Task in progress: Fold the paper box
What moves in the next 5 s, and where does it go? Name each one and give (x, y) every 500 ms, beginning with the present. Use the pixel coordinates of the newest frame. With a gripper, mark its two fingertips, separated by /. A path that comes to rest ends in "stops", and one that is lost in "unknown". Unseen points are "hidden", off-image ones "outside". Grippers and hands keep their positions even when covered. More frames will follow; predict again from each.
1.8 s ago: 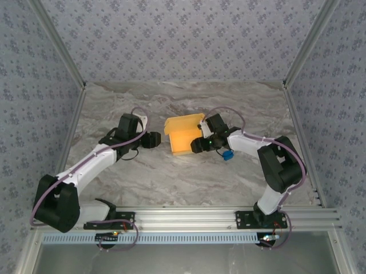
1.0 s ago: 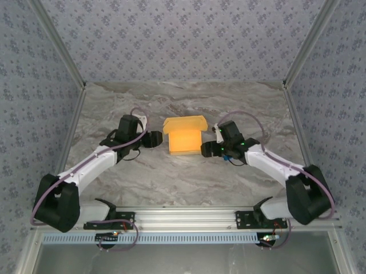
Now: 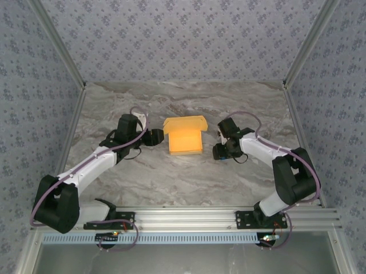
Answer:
small blue block: (225, 155) hidden hidden hidden hidden hidden hidden (184, 144) stops
robot's left gripper: (153, 134)/(163, 134) (153, 134)/(163, 134) (153, 134)/(163, 134) (145, 139)/(156, 139) (140, 139)/(152, 139) (140, 139)/(152, 139) (144, 138)/(156, 138) (152, 131)/(164, 135) (161, 126)/(170, 131) (165, 124)/(169, 127) (167, 128)/(167, 128)
robot's right gripper: (217, 155)/(229, 154) (217, 155)/(227, 153) (216, 152)/(224, 151) (184, 140)/(192, 139) (180, 143)/(189, 141) (179, 142)/(191, 141) (183, 143)/(197, 139) (208, 126)/(220, 120) (203, 128)/(210, 123) (202, 124)/(205, 121) (203, 123)/(205, 122)

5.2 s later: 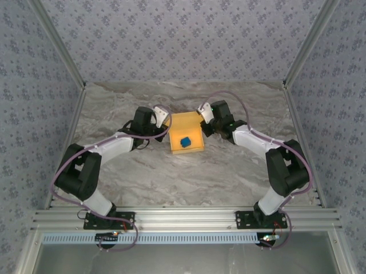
yellow paper box: (186, 133) (186, 130) (185, 128) (185, 131) (184, 137) (184, 140) (186, 138) (189, 135) (191, 134) (190, 136) (190, 139)
robot's left gripper: (167, 127)/(167, 127) (169, 126)/(169, 126) (169, 122)/(169, 122) (169, 127)/(169, 127) (167, 132)/(167, 132) (165, 135)/(165, 135) (165, 137)/(165, 137) (168, 132)/(168, 132) (173, 129)/(173, 129) (173, 133)/(173, 133) (171, 136)/(171, 136)
robot's right gripper: (203, 122)/(204, 122) (202, 120)/(202, 120) (201, 120)/(202, 120) (201, 123)/(201, 123) (200, 129)/(200, 129) (198, 134)/(198, 134) (198, 135)/(198, 135) (202, 128)/(202, 128) (205, 124)/(205, 124) (205, 128)/(205, 128) (204, 133)/(205, 133)

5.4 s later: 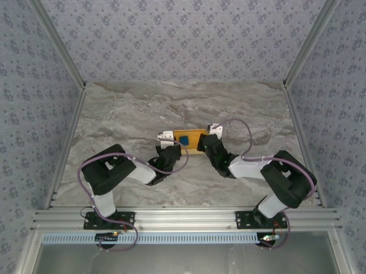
yellow paper box: (189, 142) (188, 141) (188, 140) (188, 140) (187, 140) (186, 140) stops
robot's left gripper: (171, 136)/(171, 136) (171, 137)/(171, 137) (168, 136)/(168, 136) (167, 137)/(167, 137) (167, 137)/(167, 137) (167, 137)/(167, 137) (162, 143)/(168, 143) (151, 148)/(161, 149) (154, 132)/(167, 131) (160, 134)/(172, 134) (163, 138)/(173, 138)
robot's right gripper: (204, 134)/(206, 134) (204, 134)/(208, 135) (200, 136)/(211, 137) (202, 135)/(214, 135) (196, 116)/(209, 116) (193, 129)/(205, 128) (195, 135)/(206, 134) (195, 136)/(206, 136) (195, 139)/(206, 138) (195, 135)/(206, 135) (194, 136)/(203, 136)

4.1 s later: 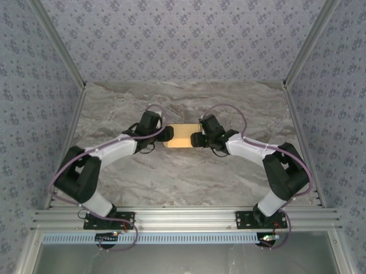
robot's left gripper: (158, 131)/(170, 131) (161, 134)/(172, 134) (164, 138)/(173, 138) (161, 139)/(173, 138) (165, 122)/(177, 123) (173, 135)/(181, 136) (172, 136)/(181, 136) (174, 137)/(180, 136) stops
robot's right gripper: (195, 139)/(206, 138) (194, 133)/(205, 132) (195, 136)/(202, 136) (198, 128)/(208, 126) (196, 152)/(207, 152) (193, 142)/(201, 145) (197, 141)/(205, 145) (198, 143)/(200, 144) (199, 139)/(200, 140) (200, 136)/(200, 136) (199, 134)/(199, 134)

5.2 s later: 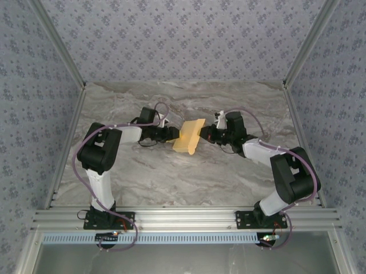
yellow paper box: (189, 136) (189, 136) (190, 135) (190, 135) (190, 135) (190, 135) (192, 135) (188, 134) (185, 139) (183, 143) (183, 145)
robot's left gripper: (176, 138)/(181, 137) (178, 140)/(183, 138) (176, 140)/(183, 138) (167, 137)/(179, 139) (180, 138)/(193, 145) (182, 139)/(192, 145) (183, 138)/(190, 142) (177, 136)/(182, 141) (173, 135)/(176, 142) (171, 141)/(172, 148) (171, 142)/(172, 149)
robot's right gripper: (198, 133)/(198, 133) (195, 130)/(196, 131) (193, 130)/(193, 130) (192, 129)/(192, 130) (192, 129)/(192, 130) (192, 129)/(192, 130) (193, 128)/(197, 129) (203, 121)/(212, 119) (207, 132)/(214, 125) (207, 143)/(214, 135) (202, 146)/(208, 138)

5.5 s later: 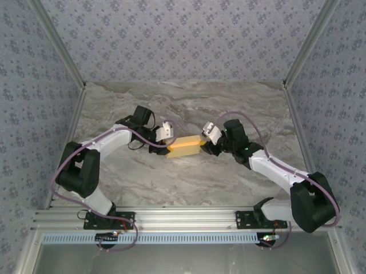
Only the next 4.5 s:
robot's right gripper: (201, 143)/(206, 137) (201, 138)/(203, 135) (202, 142)/(207, 137) (202, 140)/(205, 137) (203, 138)/(204, 137) (203, 135)/(204, 135) (202, 134)/(203, 134) (203, 134)/(203, 134) (203, 137)/(203, 137) (203, 137)/(203, 137)

